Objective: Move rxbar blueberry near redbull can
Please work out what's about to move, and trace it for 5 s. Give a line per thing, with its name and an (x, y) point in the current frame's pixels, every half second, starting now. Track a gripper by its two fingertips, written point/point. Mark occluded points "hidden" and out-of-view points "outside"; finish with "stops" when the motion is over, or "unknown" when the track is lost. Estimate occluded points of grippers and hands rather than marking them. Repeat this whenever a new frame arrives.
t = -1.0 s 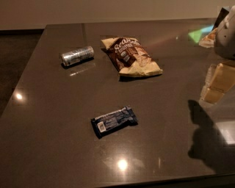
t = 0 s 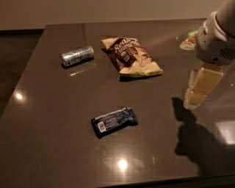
blue rxbar snack bar: (114, 121) (114, 121) (114, 121) (114, 121) (114, 121) (114, 121) (114, 121) (115, 122) (115, 123) (110, 110) (104, 99)
robot gripper: (189, 108)/(182, 47) (170, 115)/(157, 57) (157, 123)/(142, 67) (148, 131)/(131, 77) (144, 138)/(124, 86) (140, 142)/(119, 90) (136, 139)/(118, 97) (132, 133)/(119, 104) (127, 127)/(120, 112) (123, 115)/(117, 101) (116, 106)/(112, 92)

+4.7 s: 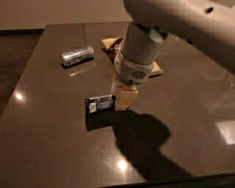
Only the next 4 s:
blue rxbar snack bar: (107, 104) (102, 97) (99, 91) (95, 84) (89, 78) (87, 72) (85, 70) stops
robot gripper: (120, 110)/(115, 96) (115, 103)/(111, 90) (110, 97)/(108, 85) (103, 91)/(102, 80) (94, 85)/(95, 74) (91, 79)/(93, 69) (89, 76)/(91, 67) (87, 76)/(89, 66) (86, 78)/(87, 64)

